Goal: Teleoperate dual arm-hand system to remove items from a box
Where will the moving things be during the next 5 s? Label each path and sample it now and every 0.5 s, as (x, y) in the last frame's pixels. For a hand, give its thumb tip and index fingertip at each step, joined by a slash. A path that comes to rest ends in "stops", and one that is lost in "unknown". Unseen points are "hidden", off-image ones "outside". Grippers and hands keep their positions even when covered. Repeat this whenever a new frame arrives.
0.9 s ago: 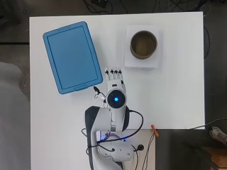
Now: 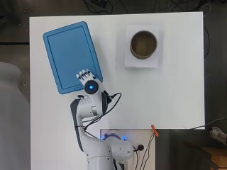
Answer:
blue plastic box lid: (73, 58) (70, 55) (67, 52) (57, 60) (53, 109) (70, 122) stops
red and white snack packet: hidden hidden hidden hidden (76, 55) (76, 55) (76, 55) (76, 55) (76, 55) (77, 54) (84, 47)
white five-fingered robot hand: (78, 96)/(77, 75) (76, 90)/(73, 73) (74, 84)/(69, 71) (60, 80)/(52, 77) (51, 118)/(41, 115) (61, 145)/(45, 126) (68, 77)/(63, 62) (75, 60)/(74, 41) (75, 59)/(72, 46) (76, 56)/(72, 48) (85, 50)/(81, 42)

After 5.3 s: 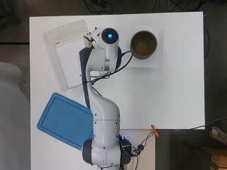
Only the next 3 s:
red and white snack packet: (89, 43) (136, 45) (145, 51) (188, 68) (172, 59) (156, 50) (143, 42)
white five-fingered robot hand: (90, 46)/(87, 39) (136, 48)/(132, 42) (146, 54)/(145, 49) (187, 72)/(190, 66) (156, 64)/(163, 52) (126, 56)/(137, 38) (101, 49)/(115, 27)

